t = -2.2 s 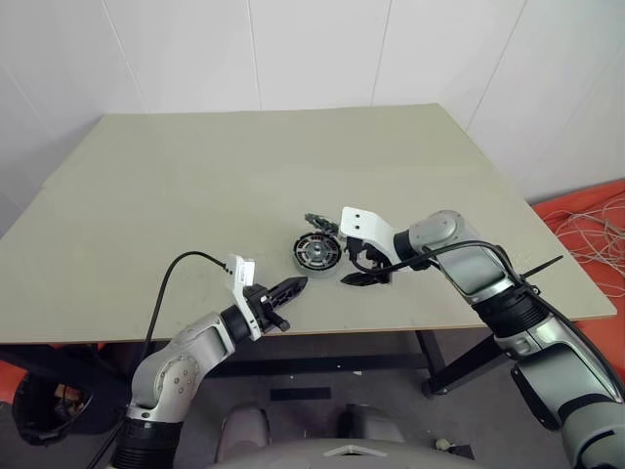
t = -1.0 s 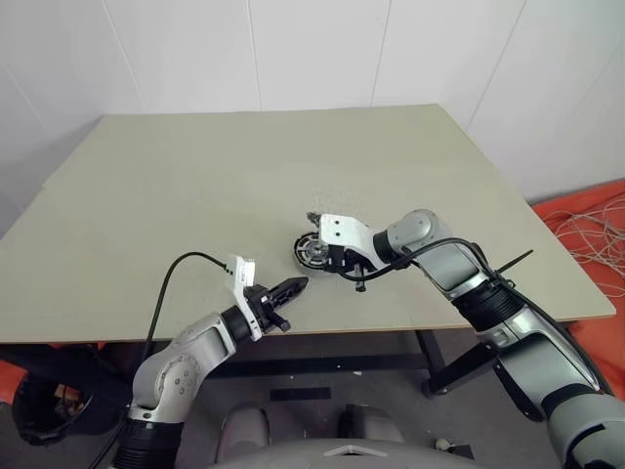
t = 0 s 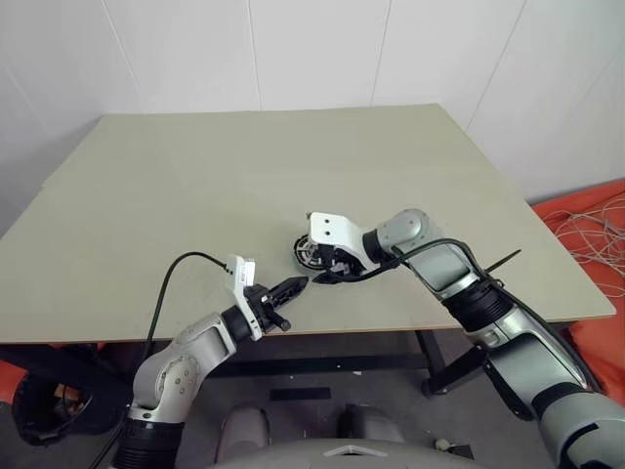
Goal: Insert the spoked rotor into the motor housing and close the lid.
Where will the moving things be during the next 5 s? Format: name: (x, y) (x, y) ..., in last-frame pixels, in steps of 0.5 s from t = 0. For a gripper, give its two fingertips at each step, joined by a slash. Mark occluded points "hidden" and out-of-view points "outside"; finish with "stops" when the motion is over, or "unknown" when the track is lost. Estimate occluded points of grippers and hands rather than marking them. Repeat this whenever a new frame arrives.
spoked rotor: (317, 251) (318, 251) (319, 251) (346, 243) (345, 257) (332, 255) (327, 256) stops
grey motor housing: (317, 256) (318, 256) (319, 255) (347, 247) (346, 263) (333, 260) (329, 261) stops
grey housing lid: (324, 225) hidden hidden hidden hidden hidden hidden (344, 238) (343, 238) (333, 244) (326, 254)
right gripper: (312, 280)/(309, 245) (312, 275)/(308, 246) (313, 269)/(308, 247) (338, 259)/(333, 243) (336, 277)/(335, 260) (317, 269)/(322, 260) (314, 225)/(317, 221) (315, 175)/(318, 174) (350, 216)/(353, 213) (336, 239)/(337, 236) (314, 258)/(316, 255)

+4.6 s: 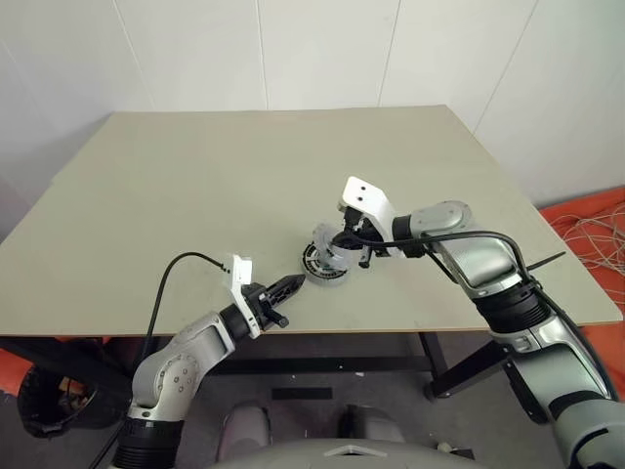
grey housing lid: (330, 245) (325, 256) (325, 254) (326, 255) stops
right gripper: (330, 242)/(332, 239) (310, 262)/(311, 259) (304, 274)/(309, 267) (303, 266)/(318, 246) (306, 263)/(326, 238) (311, 267)/(330, 239) (314, 264)/(331, 240) stops

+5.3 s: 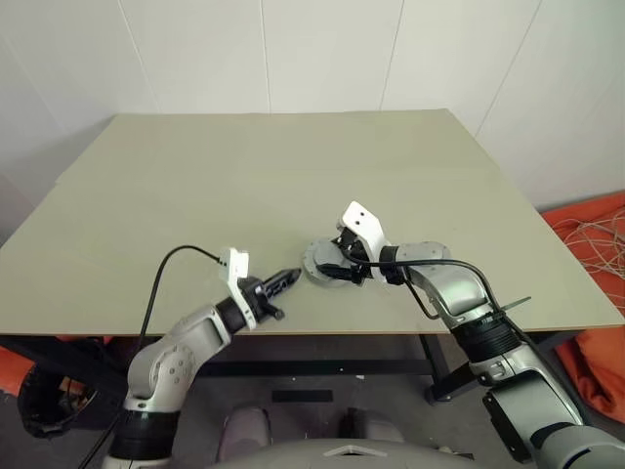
left gripper: (301, 270)/(300, 273) (303, 230)/(302, 233) (321, 248)/(319, 250) (325, 256)/(323, 259) (327, 256)/(326, 259) (329, 256)/(327, 259) (331, 256)/(329, 259) (331, 256)/(329, 259) (330, 256)/(328, 259) (328, 257)/(326, 260) (324, 252)/(322, 255)
right gripper: (315, 266)/(331, 240) (312, 268)/(328, 241) (309, 268)/(326, 241) (308, 270)/(327, 241) (312, 268)/(332, 242) (330, 260)/(339, 246) (349, 251)/(347, 249) (357, 266)/(340, 253) (351, 272)/(333, 252) (346, 275)/(330, 248) (338, 277)/(328, 262)

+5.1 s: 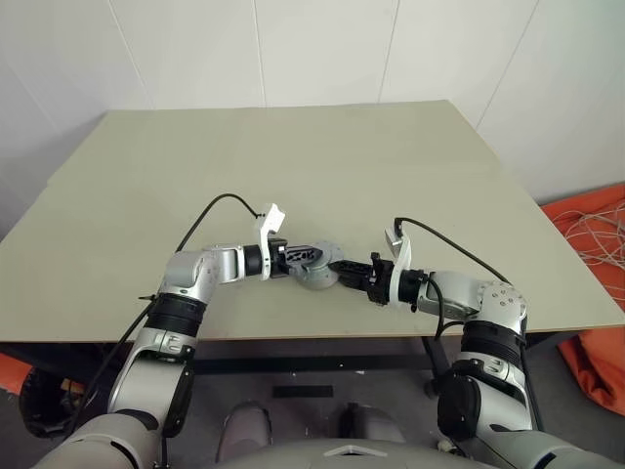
grey motor housing: (317, 267) (317, 267) (318, 264) (314, 253) (297, 226) (299, 223) (289, 229) (278, 231) (253, 227) (201, 220) (186, 245)
grey housing lid: (317, 260) (317, 260) (318, 257) (314, 247) (297, 220) (299, 216) (289, 222) (278, 225) (253, 222) (201, 215) (186, 240)
left gripper: (323, 251)/(321, 254) (323, 251)/(321, 254) (317, 242)/(315, 245) (286, 226)/(285, 233) (274, 247)/(274, 269) (278, 216)/(283, 244) (286, 210)/(284, 243) (284, 213)/(280, 241) (258, 209)/(256, 235) (205, 201)/(208, 225) (186, 224)/(192, 248)
right gripper: (336, 278)/(327, 266) (336, 278)/(327, 266) (336, 275)/(327, 262) (332, 264)/(324, 251) (316, 238)/(308, 225) (318, 236)/(309, 223) (309, 243)/(300, 230) (312, 243)/(302, 225) (323, 243)/(311, 217) (330, 257)/(311, 237) (328, 258)/(310, 238)

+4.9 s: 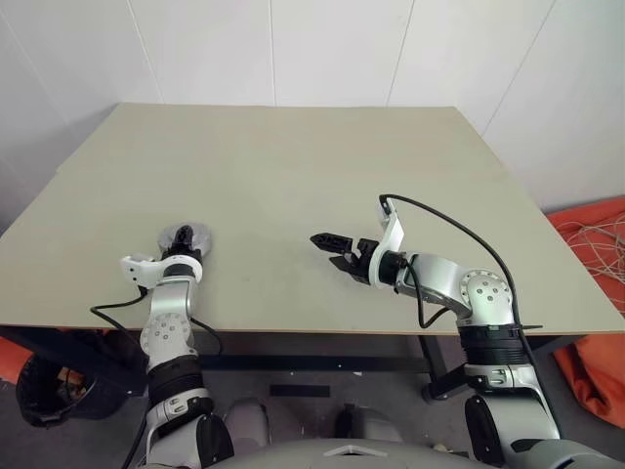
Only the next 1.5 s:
left gripper: (186, 226)/(191, 247) (183, 224)/(189, 254) (179, 240)/(184, 266) (209, 217)/(209, 234)
right gripper: (328, 258)/(310, 238) (328, 258)/(309, 239) (328, 257)/(312, 240) (333, 249)/(327, 240)

